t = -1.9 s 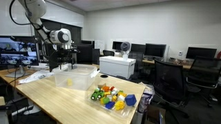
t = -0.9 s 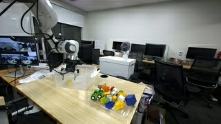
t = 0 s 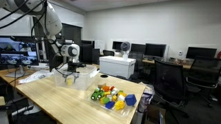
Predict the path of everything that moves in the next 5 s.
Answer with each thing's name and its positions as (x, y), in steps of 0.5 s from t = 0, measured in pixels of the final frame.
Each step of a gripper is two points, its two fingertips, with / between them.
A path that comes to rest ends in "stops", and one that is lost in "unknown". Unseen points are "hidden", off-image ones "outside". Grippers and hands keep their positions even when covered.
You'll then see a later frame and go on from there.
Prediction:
yellow toy car: (70, 82) (71, 82) (73, 78) (75, 73) (77, 68) (77, 69) (69, 68) (68, 65) (72, 62) (81, 59) (92, 59)
gripper: (74, 82)/(66, 82) (73, 82)/(69, 82) (73, 77)/(69, 76) (76, 67)/(72, 67) (81, 68)/(78, 67) (84, 71)/(81, 69) (71, 69)/(67, 68) (73, 65)/(69, 64) (75, 63)/(72, 63) (78, 61)/(75, 61) (96, 58)/(93, 57)

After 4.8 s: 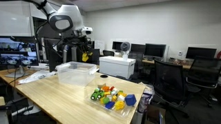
yellow toy car: (86, 56) (99, 64) (105, 71) (108, 78) (108, 84) (108, 85) (108, 85) (108, 85) (107, 92) stops
gripper: (88, 57)/(85, 56) (103, 64)/(100, 62) (109, 72)/(108, 70) (109, 81)/(109, 78) (108, 87)/(108, 84) (108, 87)/(108, 84) (108, 87)/(108, 84) (108, 87)/(108, 84) (108, 87)/(108, 82) (108, 87)/(108, 80) (108, 87)/(108, 80)

